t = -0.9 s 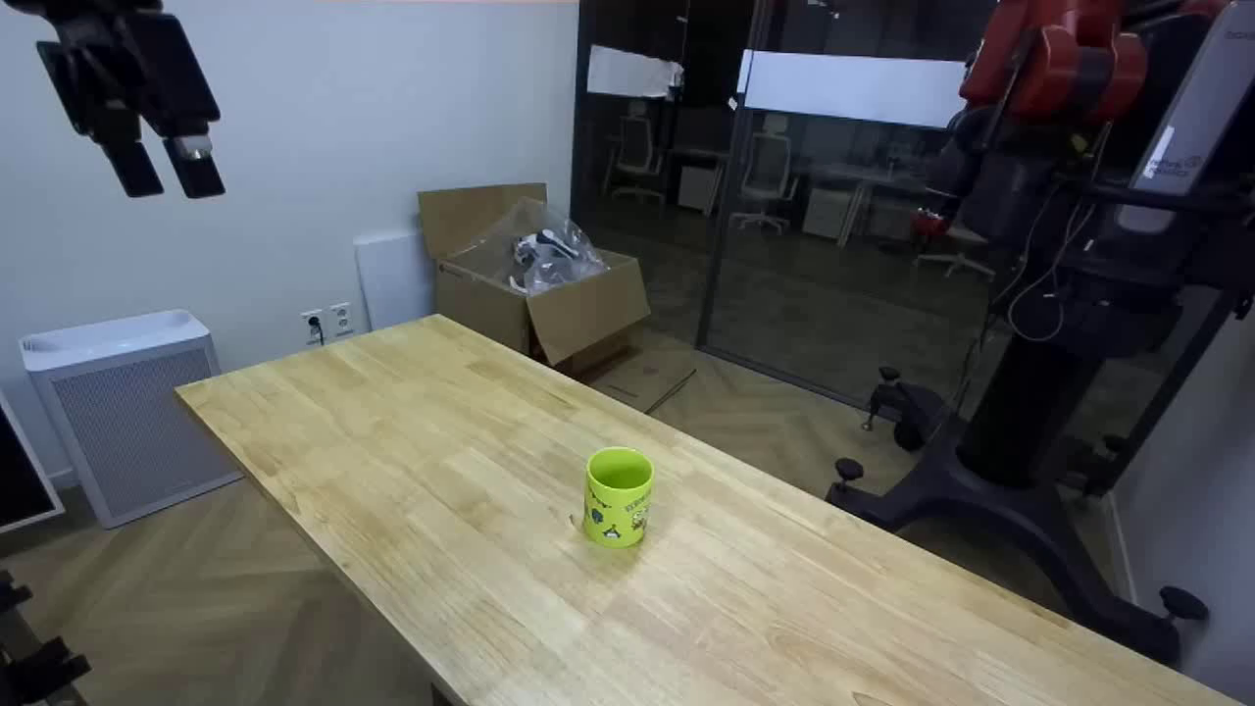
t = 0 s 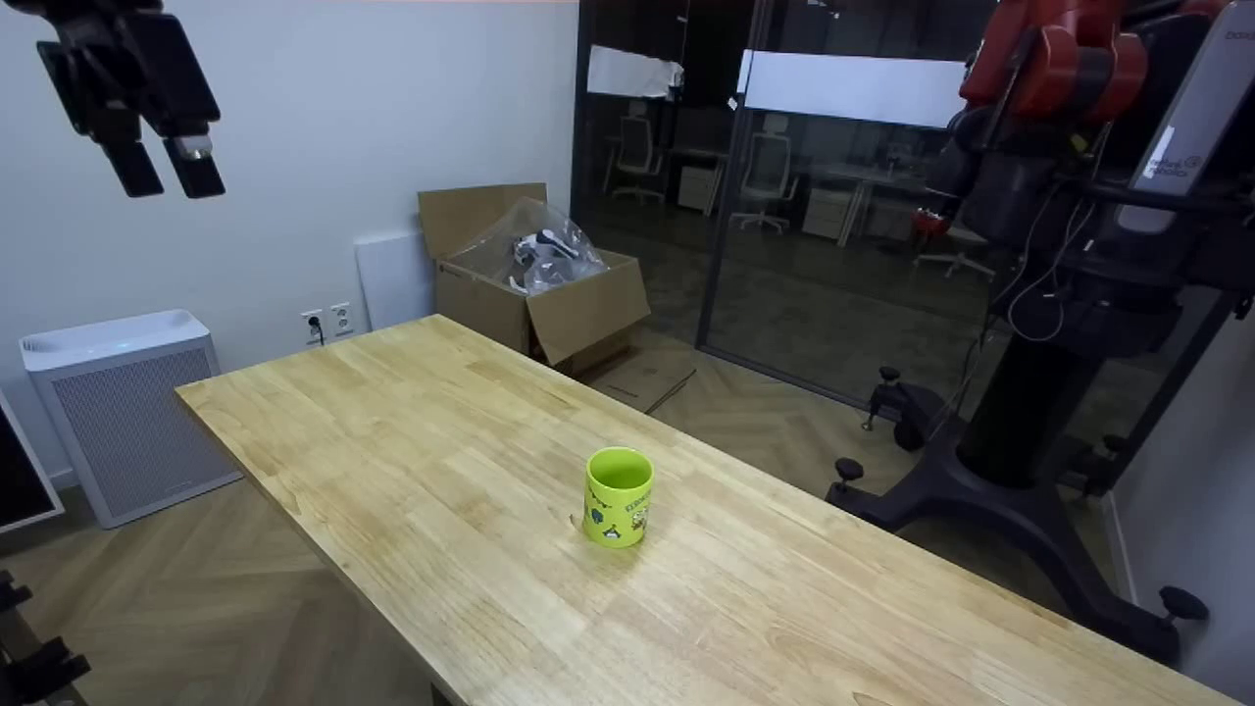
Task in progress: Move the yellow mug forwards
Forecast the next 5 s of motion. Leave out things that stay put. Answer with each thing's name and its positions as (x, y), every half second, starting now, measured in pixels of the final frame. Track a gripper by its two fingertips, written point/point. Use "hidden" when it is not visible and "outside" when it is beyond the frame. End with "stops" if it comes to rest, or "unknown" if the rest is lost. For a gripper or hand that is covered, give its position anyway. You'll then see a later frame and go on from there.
yellow-green cartoon mug: (618, 498) (618, 498) (618, 498) (618, 498) (618, 498) (618, 498) (618, 498) (618, 498) (614, 484) (611, 468) (610, 463)
black two-finger gripper: (145, 192)/(206, 194) (230, 223)/(312, 243) (295, 302)/(389, 333) (368, 347)/(456, 376) (437, 375)/(519, 401) (497, 405)/(576, 430) (555, 433)/(622, 465) (597, 468)/(647, 503) (610, 466)/(647, 496) (621, 462)/(646, 485) (629, 461)/(638, 471)

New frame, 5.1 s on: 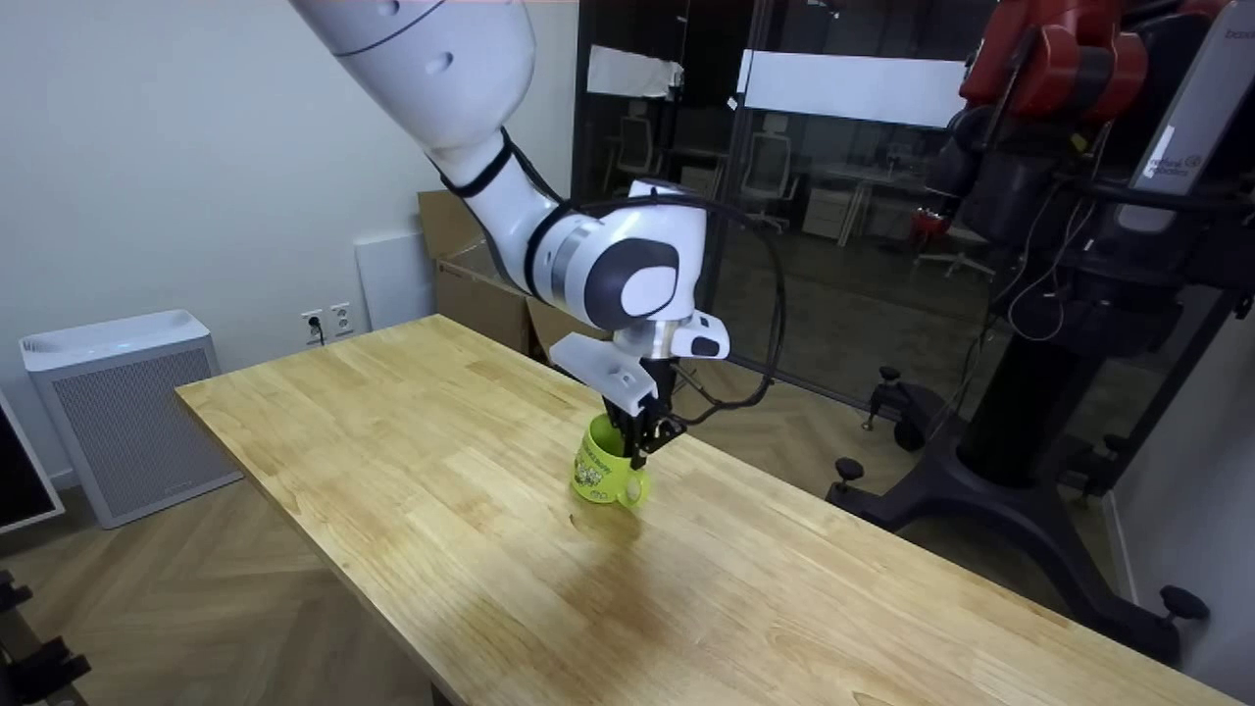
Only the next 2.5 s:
yellow-green cartoon mug: (610, 463) (597, 465) (558, 506) (534, 541) (527, 552) (525, 557)
black two-finger gripper: (630, 461)/(637, 469) (613, 452)/(619, 460) (577, 487)/(585, 495) (550, 526)/(558, 534) (551, 522)/(564, 543) (558, 507)/(578, 545)

